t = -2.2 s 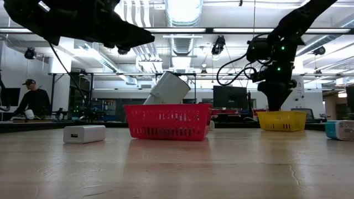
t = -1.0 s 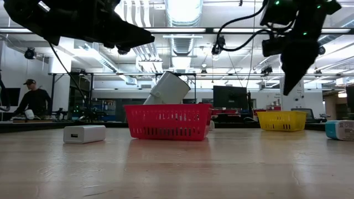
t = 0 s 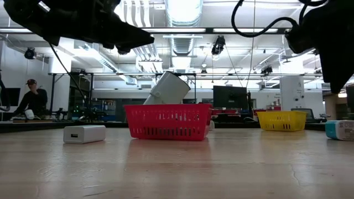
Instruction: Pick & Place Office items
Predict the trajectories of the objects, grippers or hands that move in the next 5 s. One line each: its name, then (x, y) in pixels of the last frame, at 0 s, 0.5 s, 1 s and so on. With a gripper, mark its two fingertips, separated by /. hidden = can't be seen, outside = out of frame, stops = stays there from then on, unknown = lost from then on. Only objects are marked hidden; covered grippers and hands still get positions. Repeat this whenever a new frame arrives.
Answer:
teal and white plug charger: (341, 130) (341, 130) (341, 130) (340, 130) (338, 130) (336, 130) (334, 130) (324, 128) (305, 123) (282, 112) (265, 99)
robot's right gripper: (329, 82)/(336, 91) (339, 97)/(353, 103) (340, 113)/outside (343, 133)/outside (331, 135)/(349, 137) (330, 136)/(342, 137) (332, 137)/(340, 137) (328, 136)/(333, 136) (301, 128)/(304, 129) (275, 115)/(278, 116) (255, 101)/(257, 101)

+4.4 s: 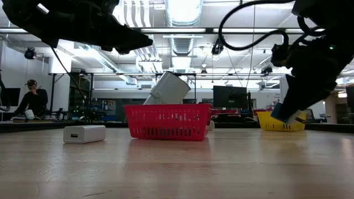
teal and white plug charger: (285, 114) (269, 101) (254, 88) (247, 72) (241, 58) (239, 51) (234, 48) (225, 52) (221, 59) (220, 65) (223, 71)
robot's right gripper: (280, 118)/(283, 119) (258, 103)/(260, 104) (247, 93)/(249, 93) (236, 73)/(237, 73) (238, 61)/(236, 60) (243, 46)/(237, 48) (231, 48)/(225, 51) (220, 51)/(217, 53) (215, 60)/(215, 61) (215, 66)/(216, 67) (217, 71)/(219, 72)

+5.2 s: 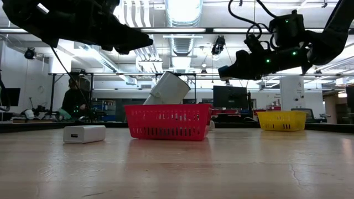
teal and white plug charger: (226, 74) (237, 81) (249, 92) (261, 99) (269, 104) (275, 108) (279, 114) (282, 118) (282, 120) (282, 121) hidden
robot's right gripper: (219, 74)/(223, 75) (229, 81)/(234, 82) (245, 93)/(251, 92) (256, 103)/(262, 103) (262, 104)/(269, 103) (268, 110)/(273, 108) (273, 115)/(278, 113) (276, 118)/(281, 117) (275, 119)/(283, 117) (274, 115)/(283, 112) (257, 96)/(266, 94)

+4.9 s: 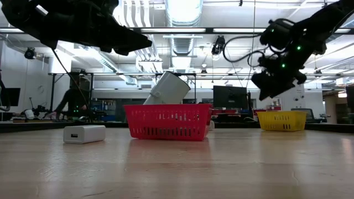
robot's left gripper: (152, 44)/(147, 41) (152, 44)/(147, 41) (152, 44)/(147, 41) (151, 41)/(144, 37) (146, 35)/(135, 29) (176, 50)/(162, 46) (206, 42)/(186, 35) (229, 23)/(206, 9) (246, 12)/outside (335, 57)/(323, 48) outside
robot's right gripper: (260, 100)/(270, 98) (245, 85)/(252, 84) (233, 68)/(234, 70) (233, 59)/(232, 61) (233, 59)/(232, 61) (234, 60)/(232, 62) (234, 61)/(233, 63) stops

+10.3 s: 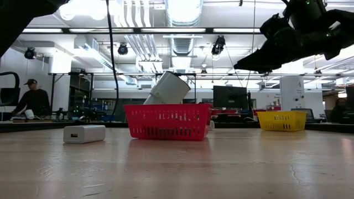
flat white rectangular adapter: hidden hidden hidden (182, 2) (171, 11) (149, 25) (151, 50) (154, 63) (155, 64) (164, 98) (167, 117)
robot's left gripper: outside outside outside outside (176, 12)/(177, 8) (153, 29)/(153, 25) (154, 52)/(154, 51) (158, 65)/(158, 64) (160, 66)/(158, 66) (168, 95)/(165, 96) (169, 114)/(165, 115)

